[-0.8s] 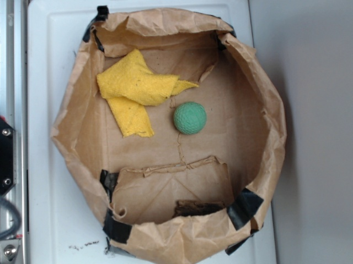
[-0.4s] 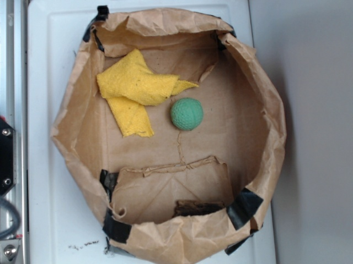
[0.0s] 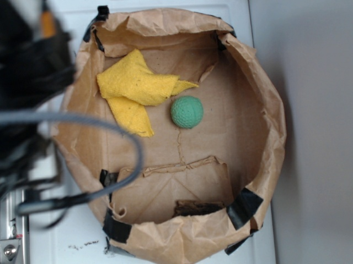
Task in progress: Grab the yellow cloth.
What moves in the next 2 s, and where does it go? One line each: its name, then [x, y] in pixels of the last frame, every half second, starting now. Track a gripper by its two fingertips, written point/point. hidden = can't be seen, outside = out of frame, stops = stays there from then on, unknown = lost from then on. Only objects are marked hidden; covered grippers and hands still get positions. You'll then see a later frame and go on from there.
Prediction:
black robot gripper: [44, 160]/[41, 77] [86, 134]/[89, 57] [132, 118]/[146, 55] [129, 115]/[154, 65] [131, 117]/[154, 71]

